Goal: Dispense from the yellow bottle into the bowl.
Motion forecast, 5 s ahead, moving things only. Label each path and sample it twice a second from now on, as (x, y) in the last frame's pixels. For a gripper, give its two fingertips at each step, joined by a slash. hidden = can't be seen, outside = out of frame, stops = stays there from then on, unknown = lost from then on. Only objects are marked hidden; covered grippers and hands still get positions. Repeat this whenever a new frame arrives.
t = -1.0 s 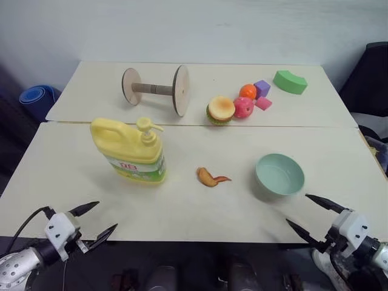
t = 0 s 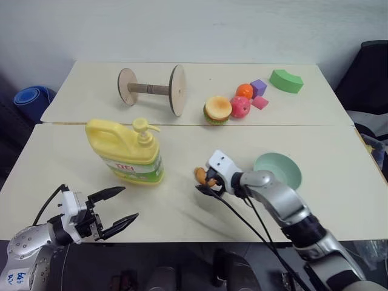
orange toy shrimp: (210, 178) (203, 181) (322, 137) (326, 171) (324, 175) (324, 175) hidden hidden hidden hidden (324, 175)
pale green bowl: (277, 173) (277, 173) (277, 173) (277, 173) (277, 172) (269, 163) (231, 147) (196, 144) (181, 138) (173, 137) (181, 142)
left gripper: (125, 187)/(139, 213) (134, 185)/(149, 211) (162, 181)/(174, 210) (163, 178)/(174, 207) (153, 179)/(165, 209) (137, 164)/(149, 189) (93, 107)/(100, 118) (133, 101)/(136, 106) (150, 106)/(153, 109) (150, 106)/(152, 109) (144, 105)/(146, 108)
right gripper: (207, 172)/(195, 186) (200, 176)/(194, 186) (318, 135)/(307, 142) (318, 162)/(304, 171) (273, 171)/(259, 186) (252, 172)/(242, 178) (224, 160)/(219, 167) (193, 162)/(190, 170) (179, 157)/(177, 165) (172, 154)/(169, 163) (180, 158)/(177, 166)

